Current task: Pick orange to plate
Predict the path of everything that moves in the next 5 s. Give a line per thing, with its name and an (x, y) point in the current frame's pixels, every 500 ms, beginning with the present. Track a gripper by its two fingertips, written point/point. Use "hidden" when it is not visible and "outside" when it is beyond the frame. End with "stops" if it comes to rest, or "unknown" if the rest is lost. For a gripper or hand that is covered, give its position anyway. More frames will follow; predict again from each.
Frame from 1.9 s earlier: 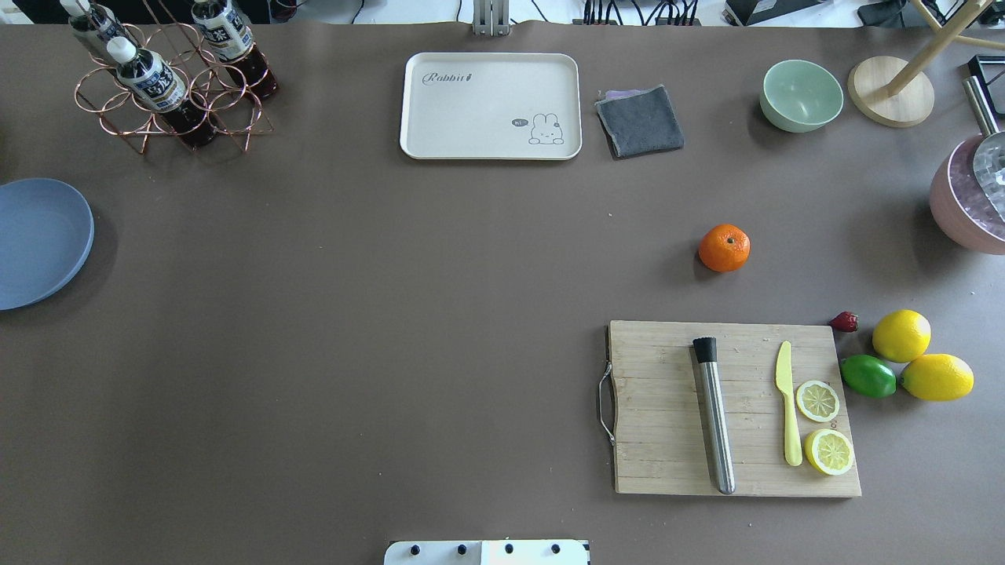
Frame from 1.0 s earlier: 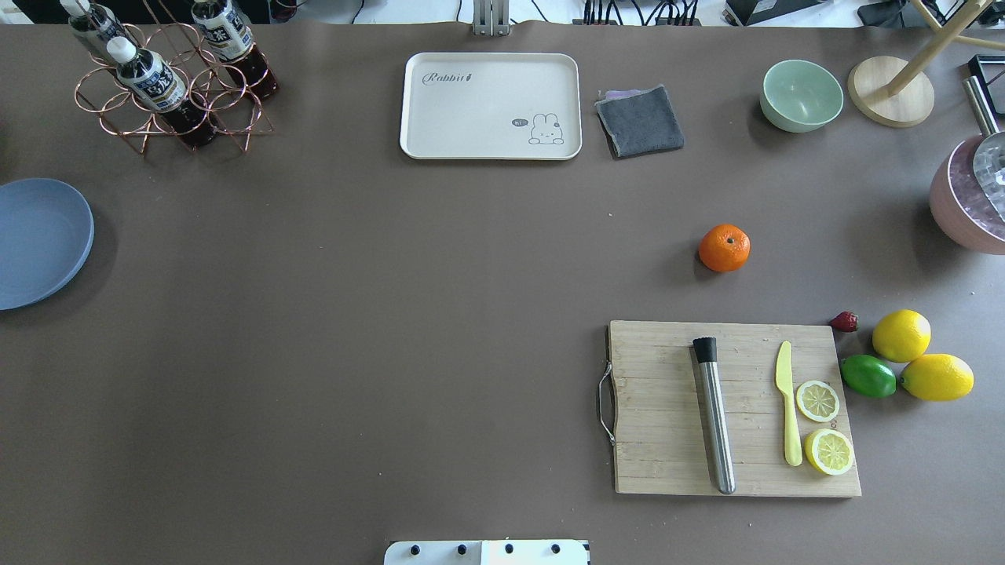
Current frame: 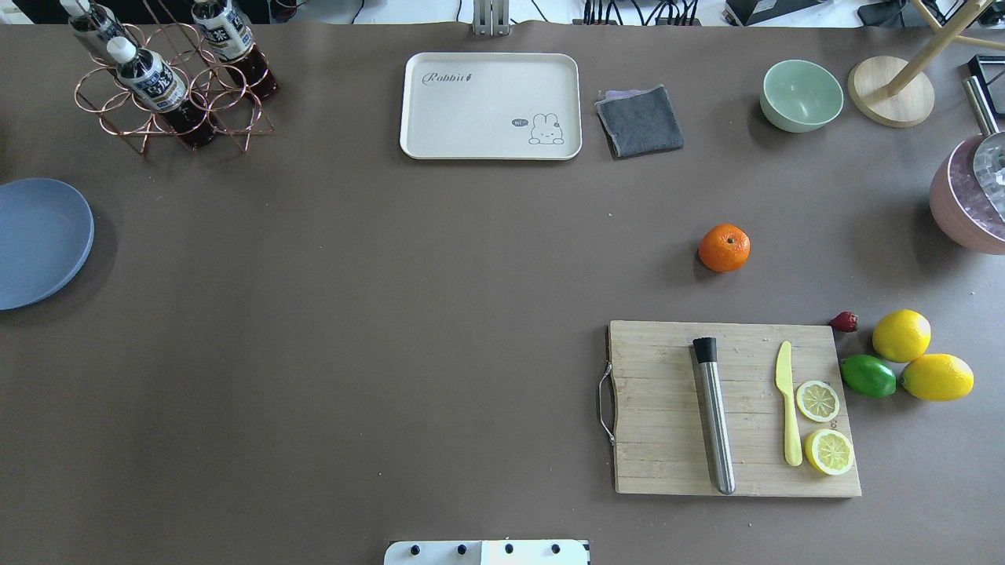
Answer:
blue plate: (16, 243) (16, 243) (16, 243) (16, 243) (16, 243) (16, 243) (16, 243) (16, 243) (16, 243) (16, 243) (5, 274)

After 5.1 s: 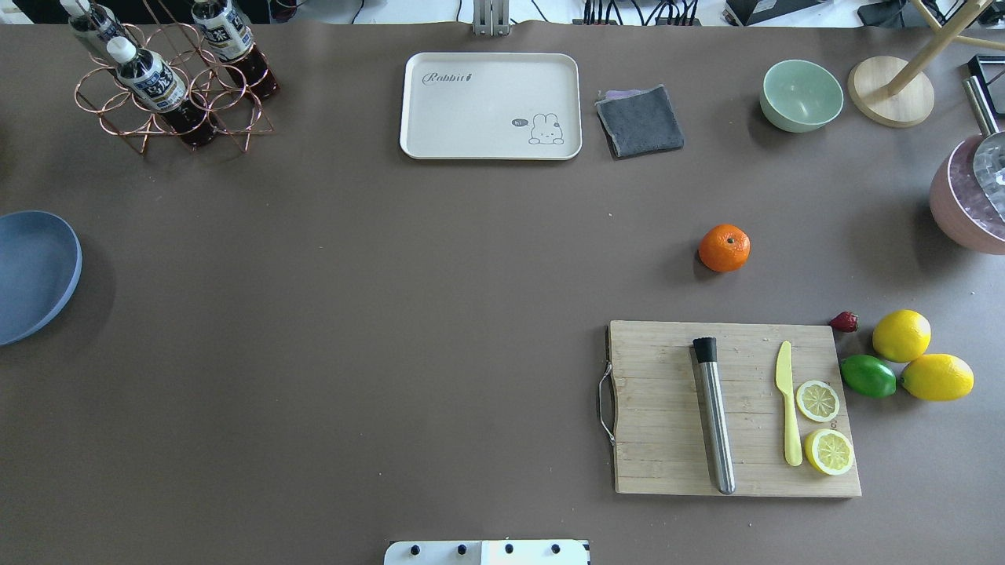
blue plate: (3, 279) (68, 241) (212, 233) (400, 269) (462, 320) (481, 330) (484, 339) stops
orange: (724, 248) (724, 248) (724, 248) (724, 248) (724, 248) (724, 248) (724, 248) (723, 248) (663, 257) (535, 291) (504, 331)
robot's left gripper: outside outside (114, 241)/(116, 240) (323, 298)/(325, 297) (393, 353)/(395, 352) (411, 363)/(413, 362) (414, 371)/(416, 369) (411, 376)/(427, 366) (350, 327)/(390, 303) (252, 274)/(293, 256) (227, 259)/(269, 242)
robot's right gripper: outside outside (969, 231)/outside (815, 233)/(869, 225) (702, 253)/(756, 245) (690, 248)/(742, 235) (697, 249)/(748, 235) (697, 253)/(737, 242) (616, 244)/(659, 238) (475, 312)/(523, 312) (461, 345)/(509, 343)

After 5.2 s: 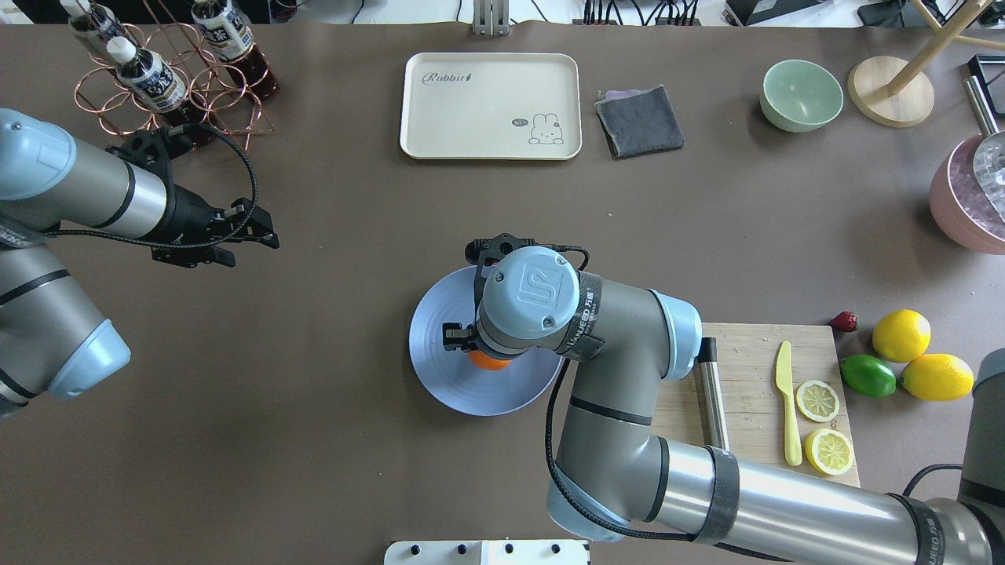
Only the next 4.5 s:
robot's left gripper: (226, 259)/(268, 242) (226, 261)/(268, 243) (207, 257)/(252, 241) (58, 232)/(105, 226) outside outside outside outside outside outside
robot's right gripper: (462, 347)/(509, 345) (461, 354)/(516, 350) (502, 313)/(564, 312) (715, 223)/(772, 215) outside outside outside outside stops

